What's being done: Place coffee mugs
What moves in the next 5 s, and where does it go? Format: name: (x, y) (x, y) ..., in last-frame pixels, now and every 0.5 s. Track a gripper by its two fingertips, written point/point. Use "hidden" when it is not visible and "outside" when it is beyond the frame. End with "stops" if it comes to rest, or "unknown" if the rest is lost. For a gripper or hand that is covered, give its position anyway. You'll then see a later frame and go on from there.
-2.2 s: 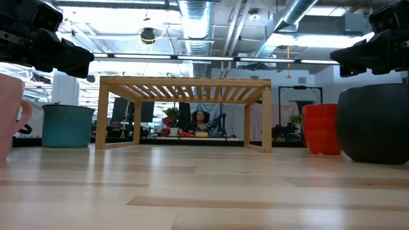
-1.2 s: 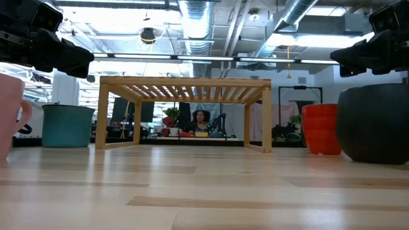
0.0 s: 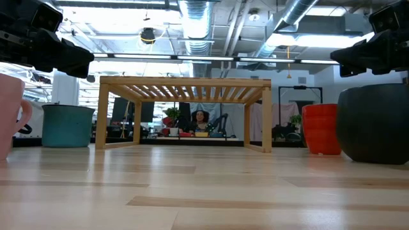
robot's left gripper: (90, 57)/(90, 57) (90, 57)/(90, 57) (90, 57)/(90, 57) (90, 57)/(90, 57) (90, 57)/(90, 57) (90, 57)/(90, 57) (90, 57)/(90, 57) (90, 57)/(90, 57) (97, 39)/(97, 39) (106, 34)/(106, 27) (65, 73)/(68, 75)

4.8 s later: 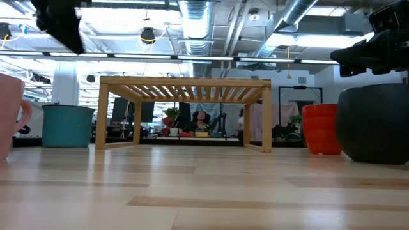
teal mug: (68, 126) (68, 126) (68, 126) (68, 126) (66, 121) (68, 108) (102, 80) (139, 59) (145, 69) stops
robot's left gripper: (80, 55)/(84, 55) (63, 89)/(66, 89) (61, 102)/(62, 103) (57, 111)/(58, 113) (59, 111)/(60, 113) (71, 90)/(71, 91) (85, 53)/(85, 53) (141, 47)/(141, 47) (147, 59)/(148, 59) (144, 62)/(144, 62) (145, 62)/(145, 62)

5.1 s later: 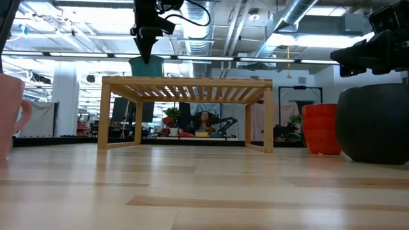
red mug: (324, 129) (324, 129) (324, 129) (324, 129) (324, 129) (324, 129) (324, 129) (324, 129) (324, 129) (324, 129) (330, 106)
robot's left gripper: (144, 62)/(145, 62) (145, 59)/(146, 60) (147, 59)/(147, 60) (151, 52)/(153, 53) (172, 16)/(174, 11) outside outside stops
robot's right gripper: (333, 59)/(330, 60) (333, 59)/(330, 60) (333, 59)/(330, 59) (333, 59)/(330, 60) (333, 59)/(330, 59) (332, 57)/(330, 58) outside (311, 35)/(312, 43) (310, 73)/(313, 81) (319, 111)/(323, 114) (325, 115)/(326, 115)

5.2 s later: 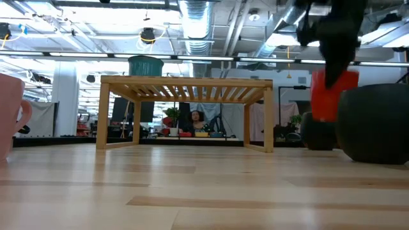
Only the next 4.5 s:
red mug: (334, 95) (282, 83) (230, 71) (198, 64) (196, 66) (195, 67) (192, 68) (186, 68) stops
robot's right gripper: (328, 84)/(328, 85) (258, 19)/(258, 20) (198, 44)/(198, 44) (189, 59)/(189, 59) (190, 60)/(190, 60) (188, 58)/(190, 60) (181, 52)/(185, 55) (180, 49)/(185, 51) (199, 40)/(202, 43) (209, 45)/(211, 48)

